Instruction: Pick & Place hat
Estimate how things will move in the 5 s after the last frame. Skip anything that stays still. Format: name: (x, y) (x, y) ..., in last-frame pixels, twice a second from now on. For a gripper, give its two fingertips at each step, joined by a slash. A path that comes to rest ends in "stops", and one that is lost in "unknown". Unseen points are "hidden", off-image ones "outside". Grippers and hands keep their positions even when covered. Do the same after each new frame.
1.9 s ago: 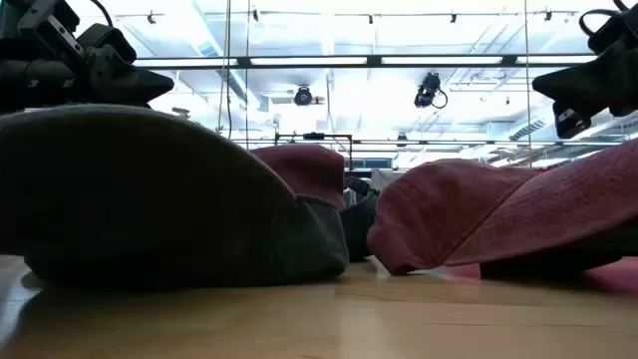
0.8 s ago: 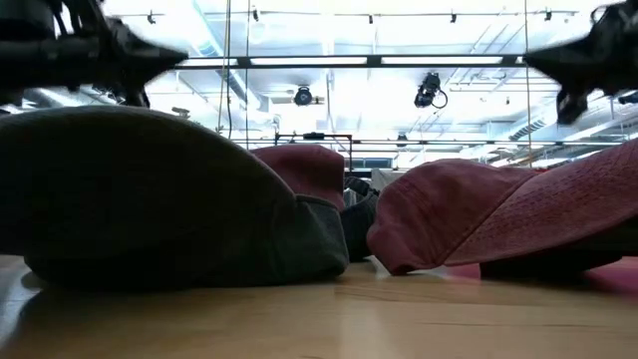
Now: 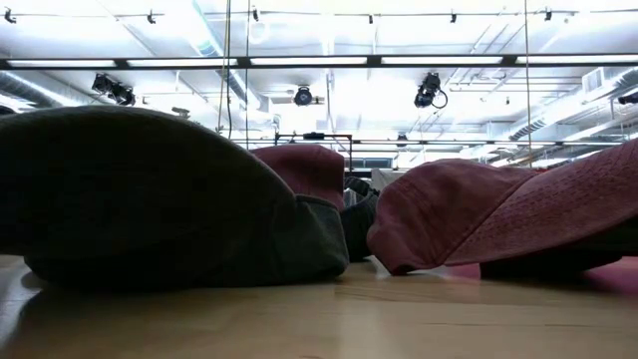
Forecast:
red baseball cap: (506, 211) (506, 211) (506, 211) (506, 211) (506, 211) (480, 142) (455, 72) (429, 2) (503, 32) (556, 108) (542, 173)
robot's right gripper: outside outside (449, 1)/(437, 24) (449, 94)/(427, 112) (474, 161)/(445, 174) (477, 183)/(473, 185) (448, 51)/(448, 52) outside (495, 8)/(495, 8) (529, 84)/(529, 84) (524, 139)/(524, 139)

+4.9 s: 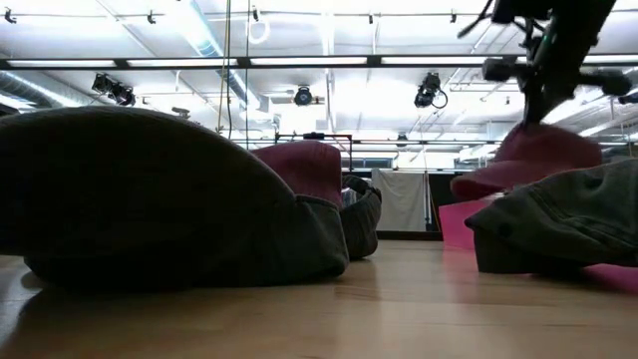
red baseball cap: (538, 167) (556, 197) (561, 209) (555, 206) (558, 214) hidden hidden hidden hidden hidden hidden
robot's left gripper: outside outside outside outside outside outside outside outside outside outside (228, 60)/(228, 27)
robot's right gripper: (521, 128)/(521, 128) (547, 167)/(547, 167) (558, 181)/(558, 181) (532, 179)/(532, 179) (576, 187)/(576, 187) (550, 171)/(572, 169) (408, 71)/(421, 96) (306, 71)/(319, 98) (293, 120)/(309, 147) (327, 122)/(342, 146) (404, 80)/(414, 91)

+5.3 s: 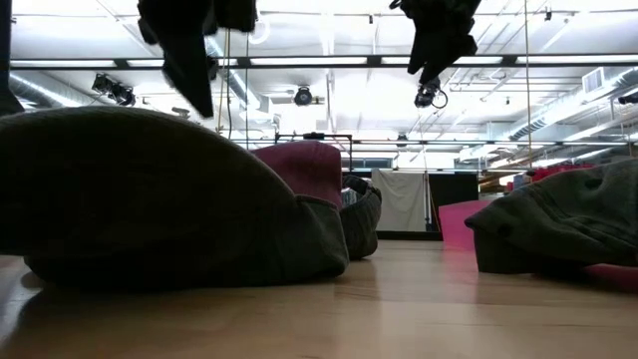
red baseball cap: (286, 184) (286, 184) (281, 192) (275, 200) (275, 184) (292, 73) (323, 35) (339, 20) (349, 14) (383, 18) (441, 52)
dark green baseball cap: (152, 202) (152, 202) (142, 200) (132, 198) (126, 198) (132, 207) stops
robot's left gripper: (207, 120)/(202, 95) (228, 129)/(226, 112) (243, 157)/(266, 139) (228, 198)/(258, 182) (243, 192)/(244, 191) (311, 53)/(311, 52) (331, 13)/(331, 13) outside outside outside outside
robot's right gripper: (412, 73)/(421, 82) (427, 110)/(433, 118) (428, 103)/(434, 117) (428, 104)/(432, 117) (423, 105)/(429, 118) (427, 75)/(432, 99) outside/(421, 29) outside/(399, 13) outside outside outside

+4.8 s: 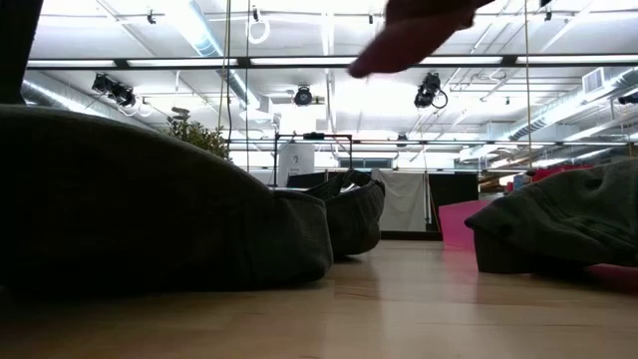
red baseball cap: (424, 22) (466, 96) (502, 156) (520, 155) (532, 157) (525, 172) (523, 182) (545, 195) (552, 196) stops
robot's left gripper: outside outside outside outside outside outside outside outside outside outside (297, 38)/(298, 31)
robot's right gripper: outside (470, 43)/(470, 43) (477, 104)/(477, 104) (495, 94)/(495, 94) (492, 103)/(492, 103) (481, 130)/(481, 130) (495, 157)/(495, 157) (539, 182)/(539, 182) (549, 192)/(552, 193) (525, 139)/(552, 148) (521, 35)/(535, 62)

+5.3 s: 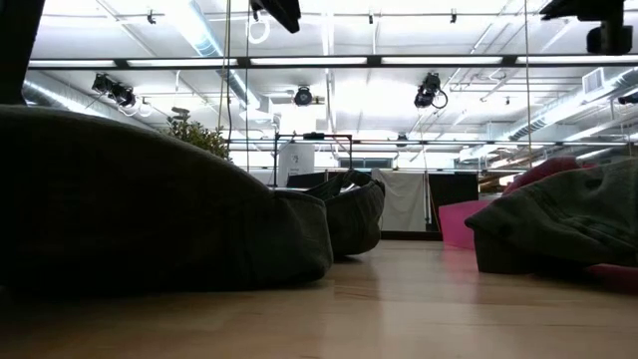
dark green baseball cap: (573, 221) (573, 221) (573, 221) (573, 221) (573, 221) (573, 221) (573, 221) (572, 220) (565, 210) (570, 219) (553, 182)
robot's left gripper: (294, 31)/(295, 18) (316, 21)/(325, 5) (332, 13)/outside outside outside outside outside outside outside outside outside
robot's right gripper: (537, 17)/(537, 20) outside/(566, 1) outside outside outside outside outside outside outside outside outside

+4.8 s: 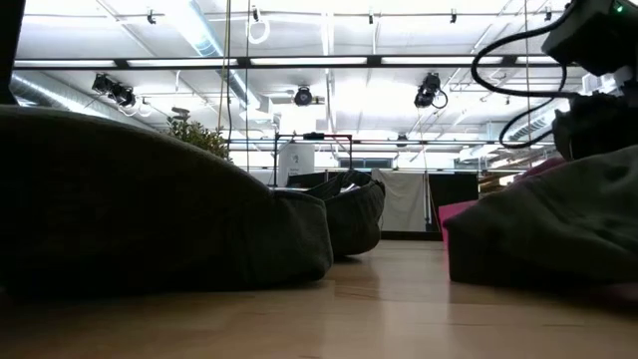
dark green baseball cap: (562, 222) (538, 122) hidden hidden hidden hidden hidden hidden hidden (352, 9) (339, 22)
robot's left gripper: outside outside outside outside outside outside outside outside outside outside (343, 16)/(343, 15)
robot's right gripper: outside outside outside outside outside outside outside outside outside outside outside/(479, 1)

